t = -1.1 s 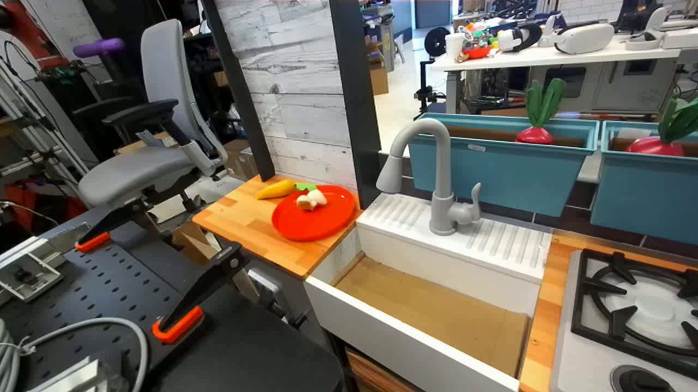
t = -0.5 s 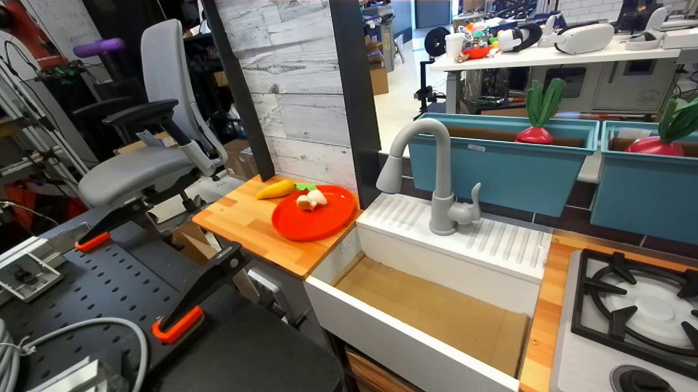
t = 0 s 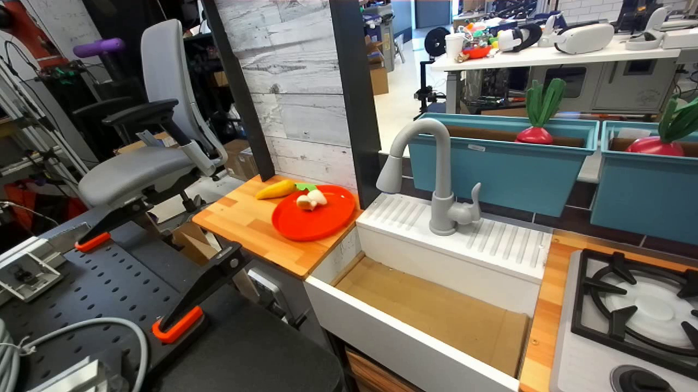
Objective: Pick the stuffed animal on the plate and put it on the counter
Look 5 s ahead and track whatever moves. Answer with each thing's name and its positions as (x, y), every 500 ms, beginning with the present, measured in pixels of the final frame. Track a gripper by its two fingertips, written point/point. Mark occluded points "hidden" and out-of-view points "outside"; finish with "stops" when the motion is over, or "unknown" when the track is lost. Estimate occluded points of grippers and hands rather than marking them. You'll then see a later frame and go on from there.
small white and brown stuffed animal: (312, 199) (312, 199) (312, 199) (312, 199) (312, 199) (311, 199) (310, 198) (309, 198) (302, 189) (266, 177) (233, 181)
gripper: outside/(114, 13) (191, 54)/(156, 65) (253, 123)/(218, 124) (292, 169)/(258, 165) (304, 194)/(273, 186) (316, 202)/(287, 192) (317, 206)/(299, 199) (313, 204)/(307, 202) (306, 194)/(301, 193) (269, 180)/(264, 179) (233, 183)/(227, 183)

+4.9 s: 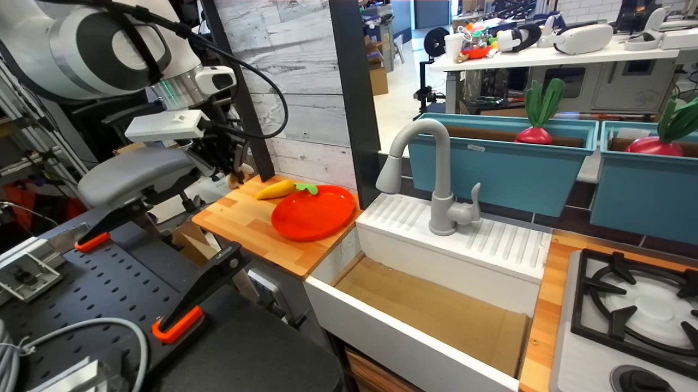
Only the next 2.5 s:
small white and brown stuffed animal: (239, 176) (215, 193) (220, 202) (228, 206) stops
gripper: (242, 180)/(236, 180) (219, 195)/(214, 195) (224, 204)/(218, 205) (239, 201)/(217, 204) (246, 184)/(212, 190) unknown

